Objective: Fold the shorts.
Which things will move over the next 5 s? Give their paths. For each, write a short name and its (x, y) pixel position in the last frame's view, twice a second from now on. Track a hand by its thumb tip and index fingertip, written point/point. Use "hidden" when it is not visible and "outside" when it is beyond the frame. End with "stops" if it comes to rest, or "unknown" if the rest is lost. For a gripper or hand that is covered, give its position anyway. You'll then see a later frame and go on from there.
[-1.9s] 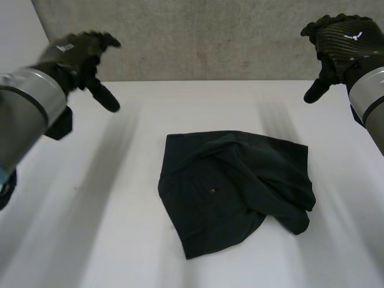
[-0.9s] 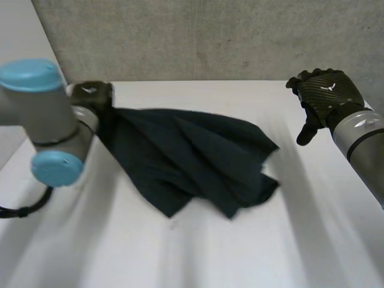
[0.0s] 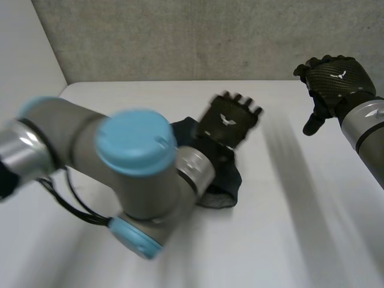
dark green shorts: (178, 167) (178, 167) (173, 161) (174, 135) (184, 144) (193, 176) (194, 174) (195, 172) (196, 170) (196, 161) (188, 158)
left black-gloved robot hand: (208, 133)/(216, 98) (113, 152)/(131, 103) (121, 135)/(135, 115) (145, 71)/(154, 52) (188, 69)/(189, 24) (220, 108)/(211, 38) (182, 147)/(181, 85) (145, 185)/(151, 132) (116, 212)/(127, 169) (111, 177)/(120, 154) (99, 138)/(107, 123)
right black-gloved robot hand: (307, 132)/(296, 73) (253, 185)/(233, 128) (233, 164)/(221, 137) (258, 132)/(247, 117) (273, 133)/(264, 105) (273, 149)/(271, 104) (272, 168)/(264, 128) (271, 186)/(258, 151) (270, 200)/(253, 170) (271, 173)/(258, 151) (279, 136)/(267, 120)

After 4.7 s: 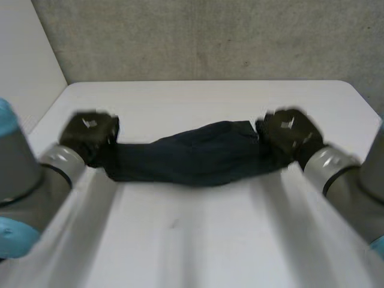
dark green shorts: (196, 155) (183, 160) (197, 63) (194, 105) (199, 162) (212, 169) (220, 167) (220, 167) (226, 171) (242, 177) (210, 182)
left black-gloved robot hand: (107, 157)/(113, 144) (94, 126)/(102, 109) outside (122, 131)/(128, 119) (101, 205)/(118, 180) (136, 165)/(150, 145) (163, 133)/(174, 110) (154, 162)/(167, 119) (144, 176)/(160, 121) (134, 170)/(151, 113) (125, 167)/(140, 109)
right black-gloved robot hand: (273, 155)/(262, 138) (284, 124)/(270, 109) outside (260, 135)/(250, 120) (282, 208)/(260, 186) (293, 183)/(278, 164) (295, 161)/(286, 144) (288, 187)/(277, 166) (290, 187)/(277, 165) (303, 147)/(292, 131) (166, 202)/(154, 185)

